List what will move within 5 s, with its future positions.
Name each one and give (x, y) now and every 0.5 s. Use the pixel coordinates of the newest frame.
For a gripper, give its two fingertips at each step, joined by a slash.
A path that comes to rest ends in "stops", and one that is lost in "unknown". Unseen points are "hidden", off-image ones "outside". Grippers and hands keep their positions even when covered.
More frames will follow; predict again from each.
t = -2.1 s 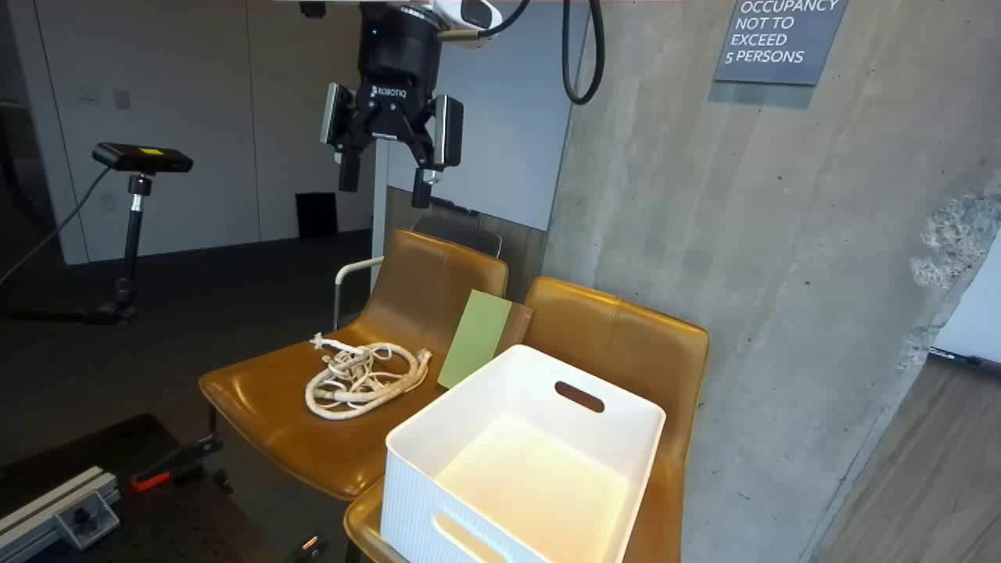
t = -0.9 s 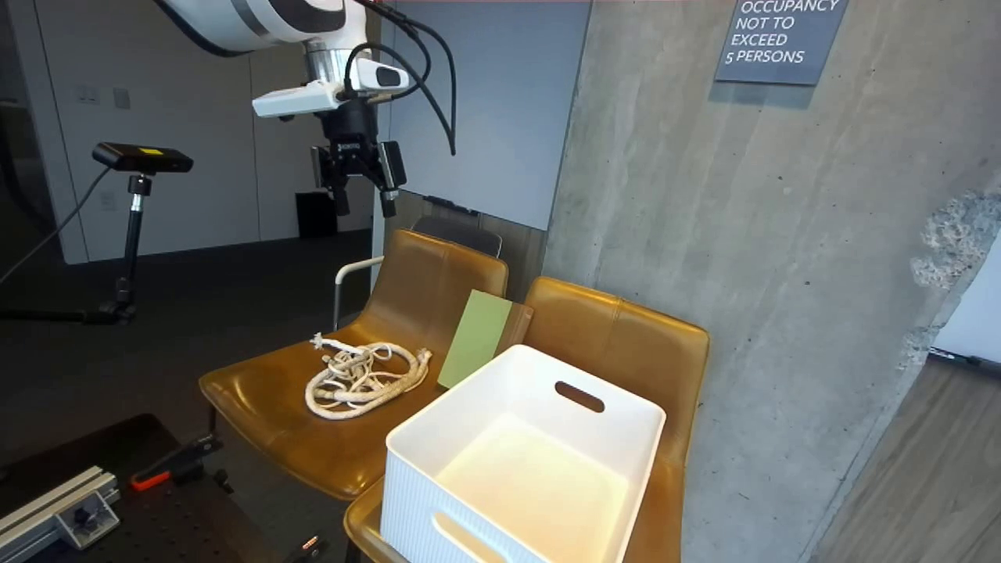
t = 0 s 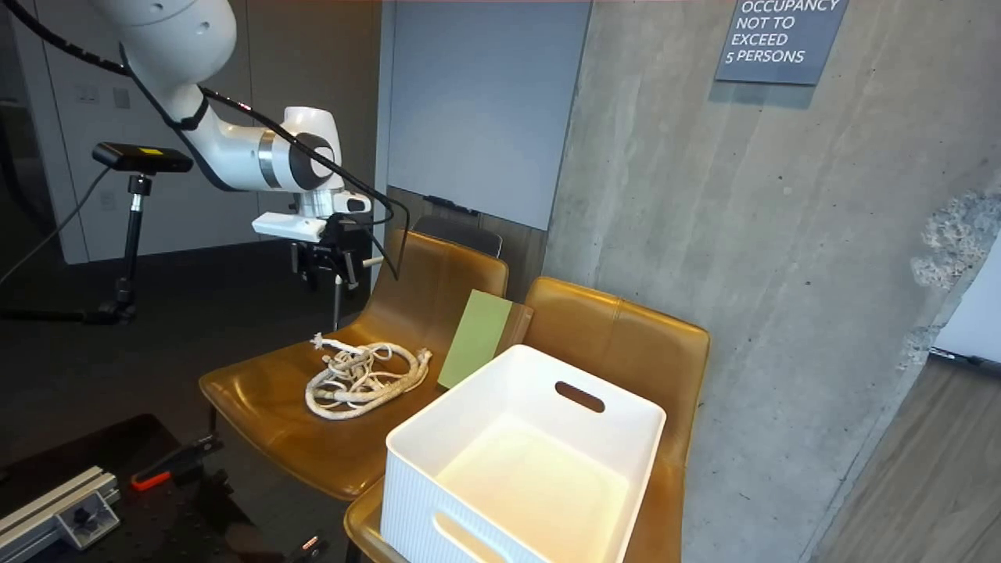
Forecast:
thick white rope with frayed ends: (360, 385) (360, 385) (360, 385) (360, 384) (361, 379) (372, 354) (402, 296) (473, 214) (538, 191) (533, 271) (517, 348)
gripper: (350, 299)/(316, 292) (363, 340)/(330, 333) (369, 367)/(337, 360) (359, 368)/(347, 366) (361, 354)/(357, 354) (392, 303)/(388, 303) (435, 214)/(431, 215) (508, 91)/(502, 95) (592, 33)/(584, 39) (588, 160)/(581, 163) (548, 248)/(541, 250)

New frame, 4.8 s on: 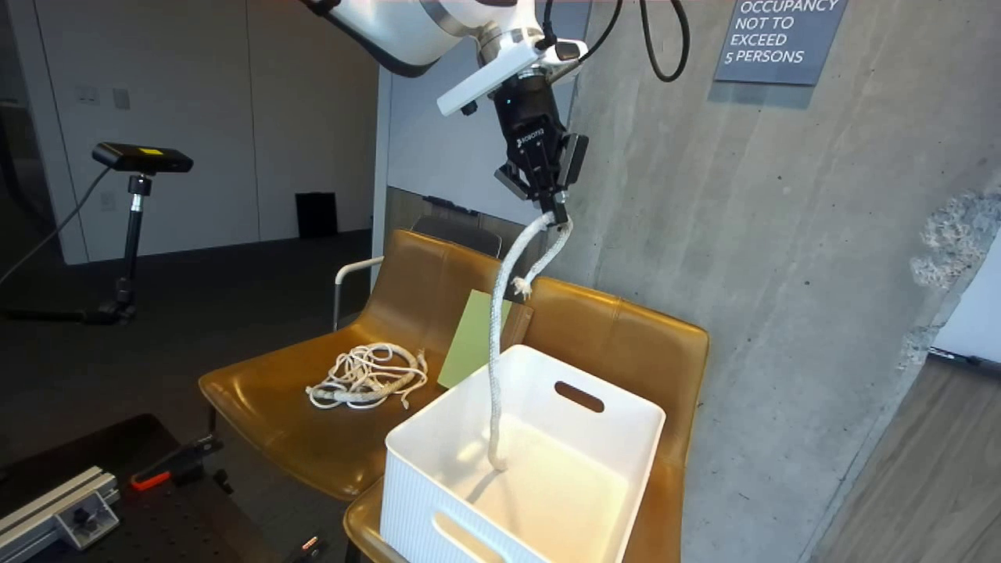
thick white rope with frayed ends: (513, 324) (522, 384) (531, 444) (539, 501) (535, 502) stops
gripper: (563, 221)/(557, 223) (549, 263)/(542, 265) (566, 278)/(559, 279) (582, 290)/(547, 297) (498, 254)/(452, 257) (408, 257)/(366, 255) (350, 278)/(305, 281) (379, 303)/(337, 312) (403, 325)/(363, 332) (396, 348)/(357, 354) (380, 366)/(344, 371)

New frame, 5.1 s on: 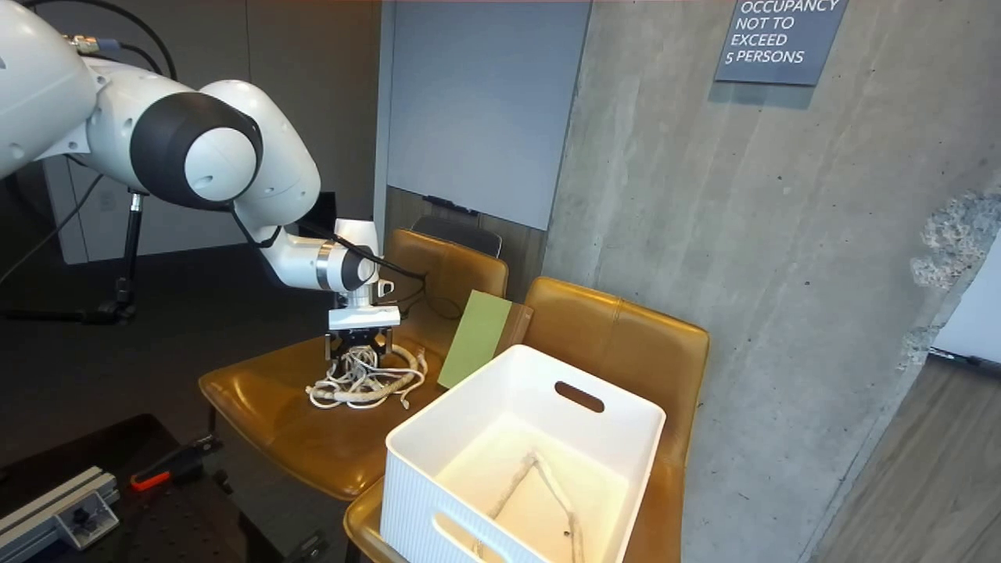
thick white rope with taped ends: (377, 380) (387, 368) (397, 357) (409, 340) (430, 303) (493, 225) (574, 217) (585, 270) (584, 339) (575, 373) (555, 431)
long thin tangled white rope: (360, 377) (369, 361) (379, 346) (392, 319) (422, 249) (476, 162) (552, 135) (574, 188) (561, 254) (548, 289) (532, 386)
gripper: (378, 367)/(344, 371) (368, 365)/(356, 367) (377, 349)/(373, 350) (401, 286)/(397, 287) (439, 201)/(434, 201) (497, 82)/(492, 84) (581, 29)/(574, 33) (604, 112)/(597, 115) (599, 181)/(592, 182) (574, 226)/(567, 226) (580, 238)/(563, 240)

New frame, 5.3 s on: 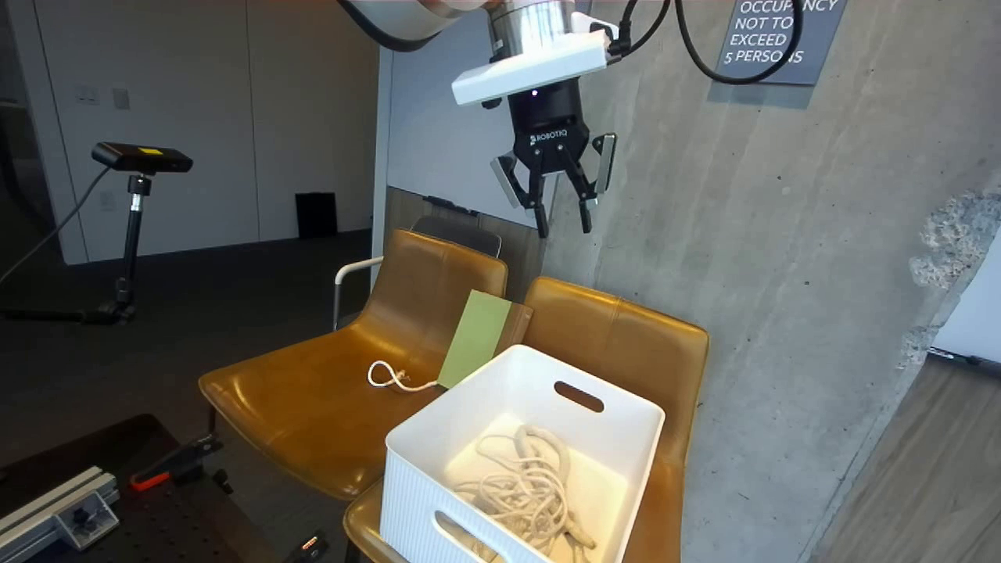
short thin white rope: (397, 377) (397, 377) (397, 377) (397, 377) (397, 377) (397, 377) (397, 377) (398, 378) (402, 380) (417, 333) (454, 320)
gripper: (587, 230)/(549, 236) (511, 225)/(453, 232) (396, 239)/(344, 246) (343, 268)/(293, 278) (376, 311)/(335, 320) (389, 340)/(351, 349) (395, 353)/(358, 361) (386, 374)/(366, 378) (378, 375)/(377, 375) (405, 317)/(404, 317) (468, 256)/(468, 256)

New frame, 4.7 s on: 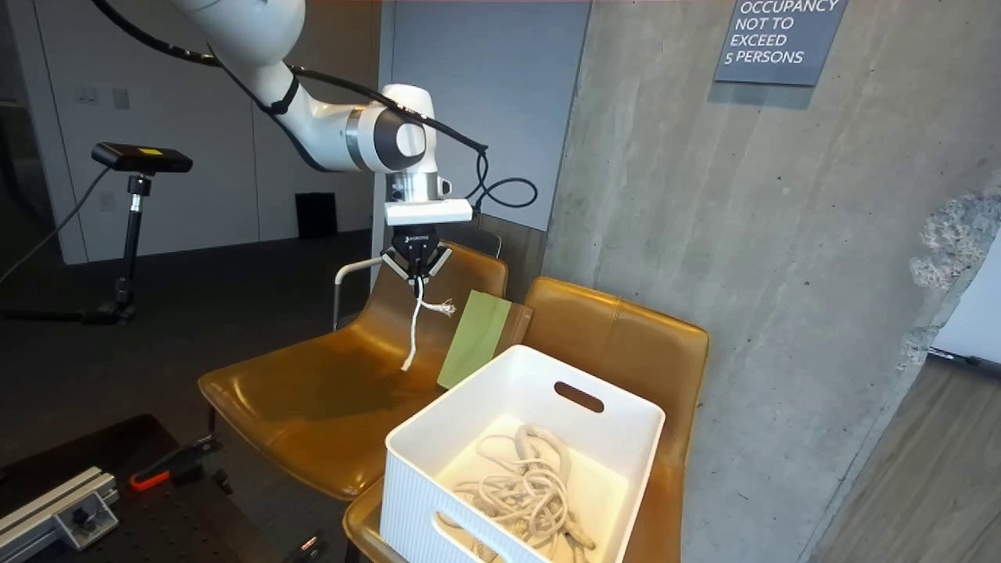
short thin white rope: (422, 317) (470, 321) (517, 325) (533, 400) (524, 450) stops
gripper: (420, 296)/(420, 296) (501, 238)/(500, 238) (536, 268)/(535, 268) (573, 307)/(552, 308) (590, 308)/(535, 312) (612, 352)/(552, 365) (540, 385)/(491, 404) (512, 426)/(472, 454) (527, 474)/(492, 509) (529, 513)/(504, 542) (530, 527)/(524, 534)

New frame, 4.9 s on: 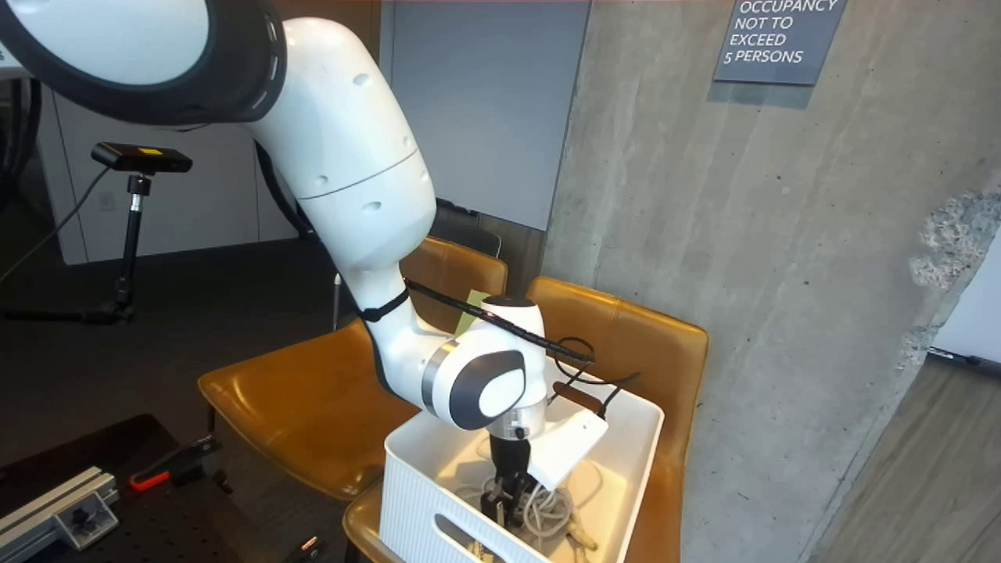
long thin tangled white rope: (529, 505) (546, 523) (560, 483) (585, 365) (550, 236) (514, 154) (468, 117) (381, 116) (309, 150) (276, 201) (301, 232)
gripper: (528, 520)/(516, 533) (553, 541)/(553, 542) (567, 486)/(567, 486) (595, 354)/(595, 354) (565, 203)/(565, 203) (520, 101)/(520, 101) (479, 60)/(479, 60) (382, 51)/(382, 51) (310, 109)/(310, 109) (278, 155)/(278, 155) (311, 190)/(311, 190)

